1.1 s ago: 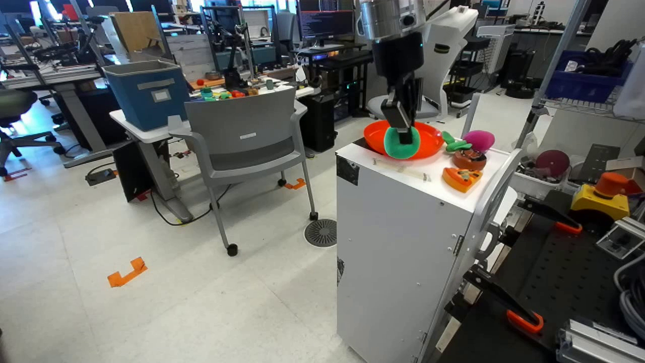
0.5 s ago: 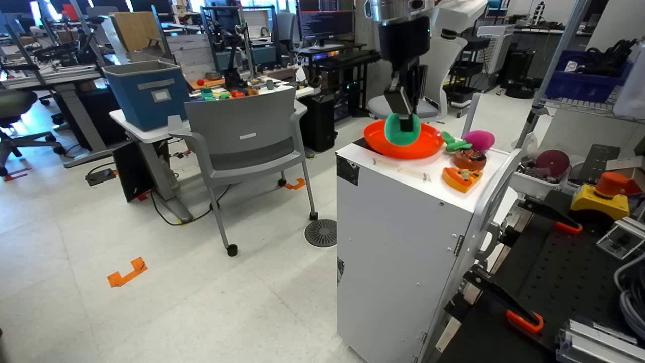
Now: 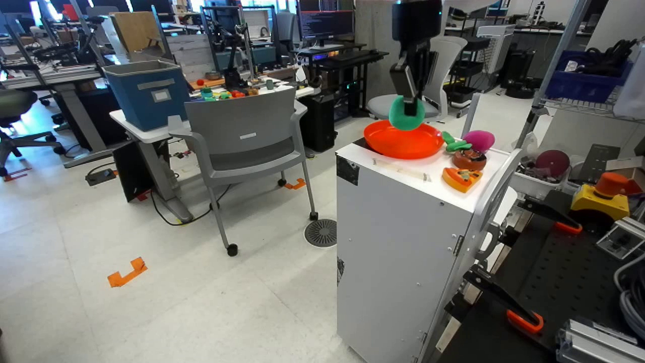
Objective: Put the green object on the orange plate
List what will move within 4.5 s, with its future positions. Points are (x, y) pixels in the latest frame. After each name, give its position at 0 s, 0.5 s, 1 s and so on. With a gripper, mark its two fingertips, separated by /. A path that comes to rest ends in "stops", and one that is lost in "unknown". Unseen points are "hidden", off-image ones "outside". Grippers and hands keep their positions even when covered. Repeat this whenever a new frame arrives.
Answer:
green cup: (406, 113) (410, 107) (414, 103) (416, 99) (416, 97) (411, 101) (394, 114) (380, 125) stops
gripper: (415, 111)/(411, 114) (419, 105)/(415, 107) (421, 103)/(417, 105) (424, 98)/(420, 100) (424, 97)/(420, 98) (427, 95)/(417, 99) (433, 87)/(411, 96) (434, 86)/(410, 95) (434, 86)/(411, 95) (444, 98)/(419, 109)

